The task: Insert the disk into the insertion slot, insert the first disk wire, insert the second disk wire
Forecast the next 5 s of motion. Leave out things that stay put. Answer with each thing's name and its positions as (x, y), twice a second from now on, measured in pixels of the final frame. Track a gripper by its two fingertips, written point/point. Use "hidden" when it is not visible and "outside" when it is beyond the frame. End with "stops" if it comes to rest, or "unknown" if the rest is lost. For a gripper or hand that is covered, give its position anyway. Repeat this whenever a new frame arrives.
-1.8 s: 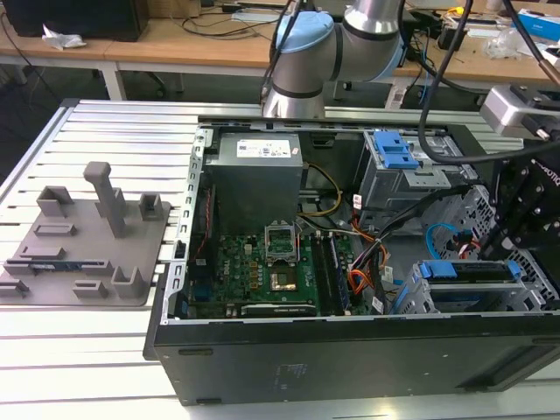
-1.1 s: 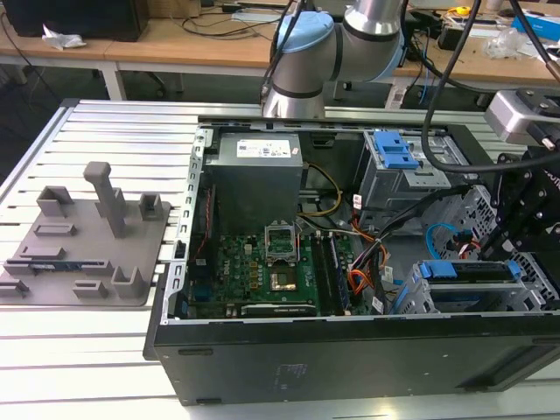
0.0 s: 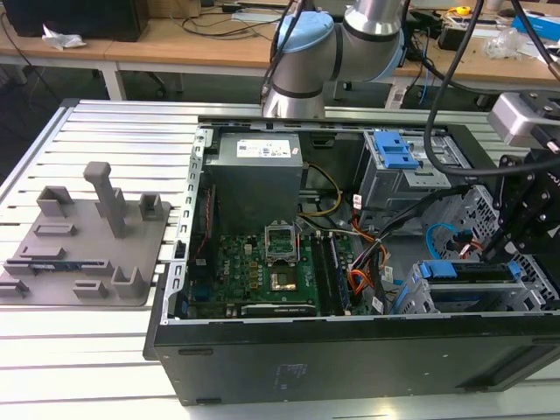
gripper: (492, 250)/(494, 255) (491, 251)/(494, 255) (491, 251)/(494, 255) (490, 252)/(493, 257) (489, 253)/(492, 258) (489, 254)/(491, 259) (487, 255)/(490, 260) (485, 254)/(490, 264) (494, 225)/(508, 248) stops

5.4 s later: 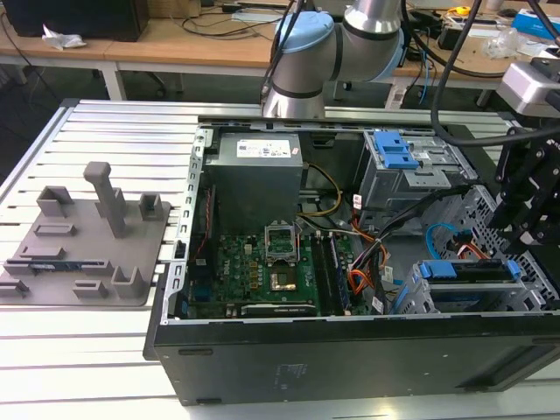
gripper: (494, 224)/(509, 248) (494, 224)/(509, 248) (494, 224)/(509, 248) (490, 219)/(504, 240) (487, 215)/(502, 235) (476, 215)/(490, 235) (466, 216)/(479, 236) (467, 220)/(483, 240) (458, 219)/(473, 238) stops

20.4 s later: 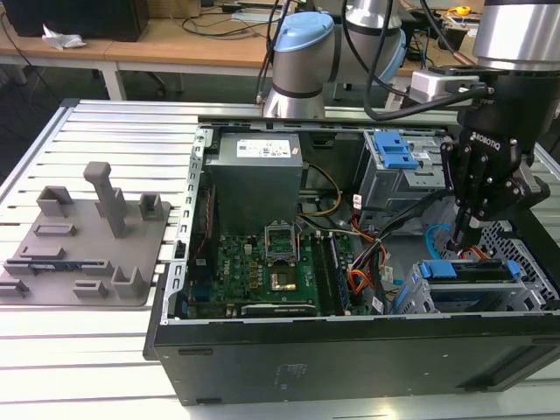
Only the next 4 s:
blue SATA cable: (438, 239) (439, 237) (438, 234) (432, 229) (429, 228) (429, 228) (431, 229) (435, 233) (438, 234)
gripper: (459, 236)/(462, 239) (465, 235)/(469, 238) (457, 226)/(459, 230) (446, 217)/(449, 220) (440, 214)/(442, 218) (443, 214)/(445, 217) (445, 217)/(447, 220) (458, 226)/(460, 230) (461, 231)/(463, 235)

